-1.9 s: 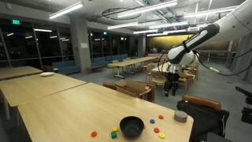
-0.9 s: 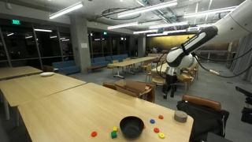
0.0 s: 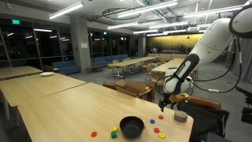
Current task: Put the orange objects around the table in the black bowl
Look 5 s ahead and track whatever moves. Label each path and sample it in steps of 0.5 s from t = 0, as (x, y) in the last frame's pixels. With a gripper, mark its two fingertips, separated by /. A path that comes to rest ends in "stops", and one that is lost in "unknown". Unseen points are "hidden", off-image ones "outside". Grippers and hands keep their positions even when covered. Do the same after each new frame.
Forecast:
orange ring: (161, 117) (161, 117) (161, 117) (161, 117) (161, 117) (161, 117) (161, 117) (159, 117) (156, 116) (148, 114) (141, 117)
gripper: (171, 109)/(162, 111) (172, 114)/(162, 117) (168, 116)/(159, 117) (168, 116)/(158, 117) (167, 116)/(157, 116) (167, 117)/(157, 117) (163, 116)/(158, 117) (162, 117)/(158, 117) (157, 115)/(153, 116) (150, 112)/(146, 112) (141, 114)/(136, 115)

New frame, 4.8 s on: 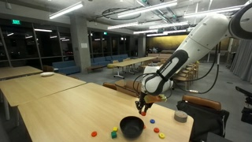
orange ring: (143, 114) (138, 122) (134, 128) (132, 130) (130, 132) stops
gripper: (145, 112)/(140, 113) (138, 120)/(133, 121) (136, 127)/(131, 128) (132, 126)/(127, 128) (133, 124)/(124, 127) (131, 118)/(120, 122) (136, 127)/(126, 133) outside outside outside outside

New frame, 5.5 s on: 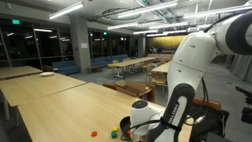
orange ring: hidden hidden hidden hidden (132, 128) (133, 130) (135, 131) stops
gripper: outside outside outside (132, 136)/(127, 140) (133, 125)/(128, 128) (134, 124)/(129, 127) (136, 125)/(127, 131) (138, 125)/(128, 132) (141, 121)/(130, 128) (155, 127)/(146, 136) (163, 136)/outside

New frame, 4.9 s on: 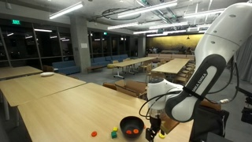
orange ring: hidden hidden hidden hidden hidden hidden hidden hidden hidden (149, 134) (137, 126)
gripper: (162, 134)/outside (168, 140)/outside outside outside outside outside outside outside outside (150, 131)/(146, 134) (137, 123)/(133, 126)

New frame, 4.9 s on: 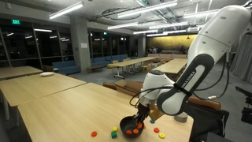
orange ring: (139, 125) (131, 127) (126, 131) (124, 133) (123, 133) hidden hidden hidden hidden hidden hidden
gripper: (140, 124)/(136, 127) (131, 125)/(127, 128) (129, 127)/(123, 133) (127, 123)/(118, 131) (121, 123)/(111, 132) (122, 136)/outside outside outside outside outside outside

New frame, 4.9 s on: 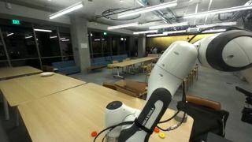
orange ring: hidden hidden hidden hidden (122, 123) (125, 127) (127, 129) stops
gripper: outside outside outside (115, 128)/(111, 132) (122, 120)/(118, 123) (125, 121)/(120, 124) (127, 118)/(118, 125) (131, 109)/(123, 116) (150, 102)/(144, 110) (164, 100)/(159, 106) (169, 98)/(165, 104)

